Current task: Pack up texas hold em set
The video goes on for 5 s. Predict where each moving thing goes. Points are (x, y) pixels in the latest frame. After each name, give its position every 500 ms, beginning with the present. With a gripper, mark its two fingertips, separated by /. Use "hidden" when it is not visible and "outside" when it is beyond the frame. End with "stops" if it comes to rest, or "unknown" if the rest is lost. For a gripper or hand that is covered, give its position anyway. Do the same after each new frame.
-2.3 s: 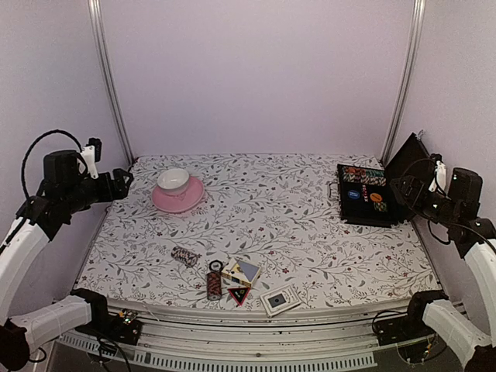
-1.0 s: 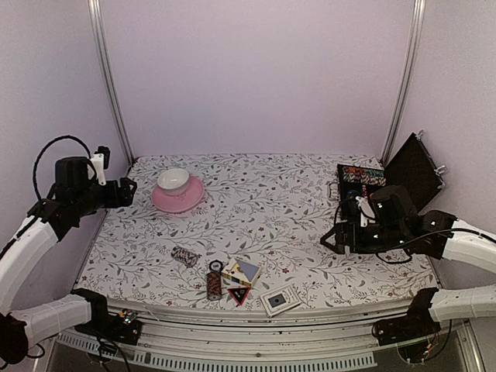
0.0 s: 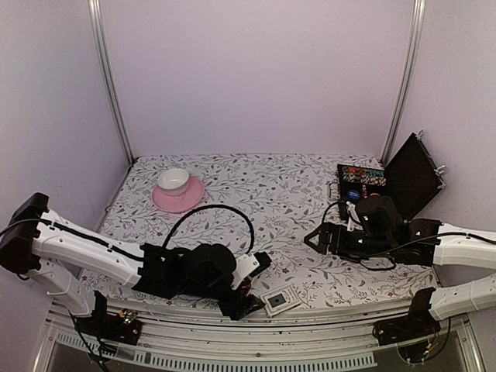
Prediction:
white card deck box: (280, 300) (280, 300) (280, 300) (280, 300) (281, 300) (281, 300) (281, 300) (283, 298) (285, 280) (283, 269) (281, 266)
robot's left gripper: (250, 283)/(264, 306) (261, 291)/(274, 316) (266, 291)/(278, 318) (263, 288)/(276, 317) (265, 294)/(275, 323) (264, 291)/(274, 319) (266, 291)/(276, 319) (269, 293)/(277, 316) (269, 284)/(278, 305) (267, 258)/(279, 280) (266, 259)/(277, 282)
robot's right gripper: (305, 239)/(330, 247) (310, 239)/(334, 248) (314, 239)/(337, 250) (315, 241)/(338, 251) (316, 241)/(338, 251) (316, 240)/(339, 251) (316, 240)/(339, 251) (316, 240)/(339, 251) (317, 238)/(339, 249) (304, 243)/(316, 253) (291, 254)/(298, 260)

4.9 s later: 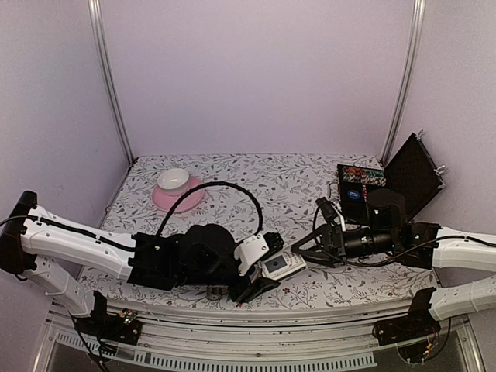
white card deck box: (281, 265) (280, 263) (284, 249) (293, 229) (290, 226) (286, 226) (283, 228) (283, 227) (283, 224) (284, 221) (283, 217)
robot's left gripper: (266, 260)/(277, 282) (266, 257)/(277, 280) (252, 235)/(272, 268) (232, 226)/(243, 231) (250, 241)/(256, 243) (259, 243)/(266, 244) (262, 243)/(269, 244) (263, 246)/(270, 246) (260, 248)/(269, 247) (249, 238)/(256, 237) (252, 236)/(256, 235)
robot's right gripper: (293, 249)/(301, 257) (290, 257)/(293, 261) (295, 247)/(296, 248) (305, 227)/(306, 229) (302, 223)/(302, 225) (296, 225)/(297, 226) (293, 227)/(295, 229) (291, 229)/(293, 230) (288, 229)/(290, 230) (297, 220)/(298, 222) (296, 216)/(297, 218)

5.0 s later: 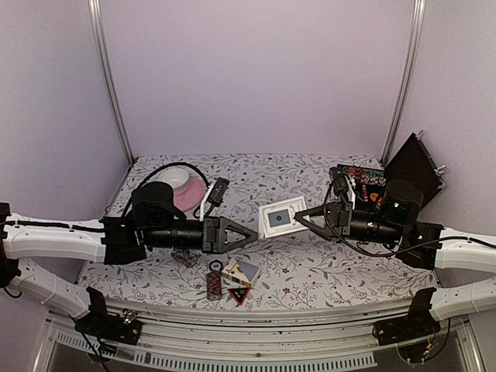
white card deck box: (283, 217) (281, 219) (280, 221) (278, 222) (278, 224) (285, 223) (342, 193) (373, 191) hidden hidden hidden
robot's left gripper: (252, 236)/(256, 235) (254, 237)/(257, 236) (256, 238)/(258, 238) (257, 239)/(259, 239) (257, 239)/(260, 238) (249, 238)/(256, 237) (179, 177)/(197, 173) (130, 162)/(150, 159) (124, 175)/(148, 173) stops
robot's right gripper: (296, 216)/(297, 218) (294, 218)/(295, 220) (293, 220)/(293, 221) (290, 222)/(291, 224) (288, 224)/(289, 226) (293, 223)/(295, 225) (355, 191)/(357, 194) (380, 186)/(381, 191) (389, 180)/(390, 185) (386, 183)/(386, 188) (383, 183)/(384, 187)

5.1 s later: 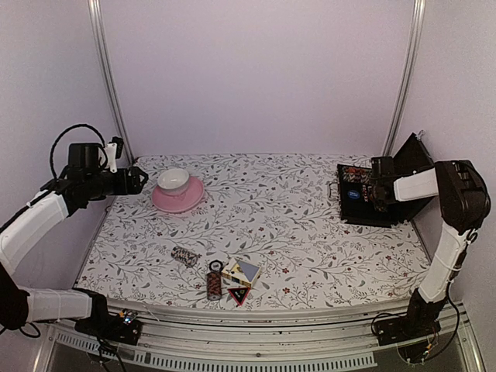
robot's right gripper: (383, 185)/(383, 189) (379, 184)/(380, 190) (378, 175)/(381, 189) (383, 167)/(388, 187) (377, 170)/(385, 190) (375, 175)/(384, 195) (374, 179)/(384, 199) (373, 178)/(382, 197) (381, 155)/(395, 172) (332, 148)/(353, 154) (250, 262)/(270, 247)

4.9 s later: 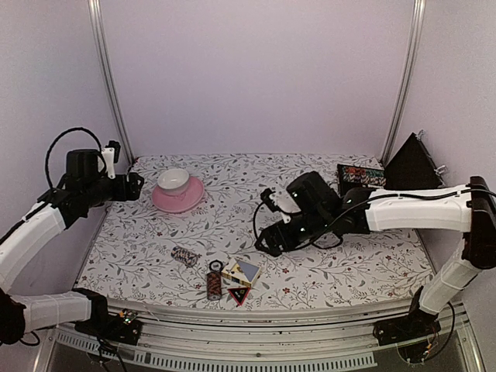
blue and yellow card box: (242, 272) (242, 272) (242, 272) (242, 272) (242, 272) (254, 260) (309, 214) (351, 198) (353, 193) stops
robot's right gripper: (257, 244)/(279, 232) (233, 273)/(252, 255) (236, 281)/(253, 260) (239, 284)/(254, 264) (240, 282)/(253, 266) (242, 278)/(255, 263) (290, 219)/(310, 214) (348, 193)/(366, 195) (344, 189)/(361, 192) stops

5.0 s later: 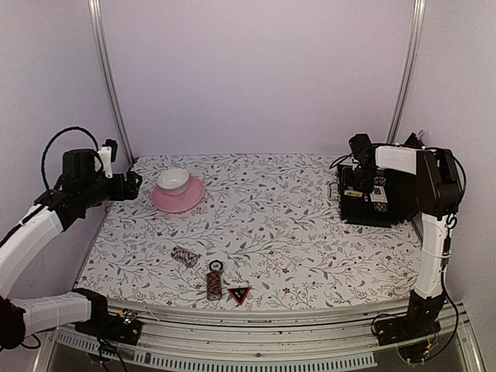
robot's left gripper: (114, 179)/(141, 179) (115, 179)/(141, 179) (114, 179)/(141, 179) (115, 179)/(141, 179) (115, 179)/(141, 179) (115, 179)/(142, 179) (115, 179)/(142, 179) (115, 179)/(142, 179) (114, 178)/(141, 178) (117, 181)/(144, 182) (126, 187)/(152, 189)
robot's right gripper: (346, 187)/(362, 190) (350, 189)/(366, 192) (348, 192)/(365, 194) (347, 191)/(363, 193) (347, 191)/(363, 193) (347, 192)/(363, 195) (346, 189)/(365, 192) (349, 180)/(364, 183) (353, 177)/(370, 181) (354, 189)/(374, 196) (319, 232)/(340, 237)

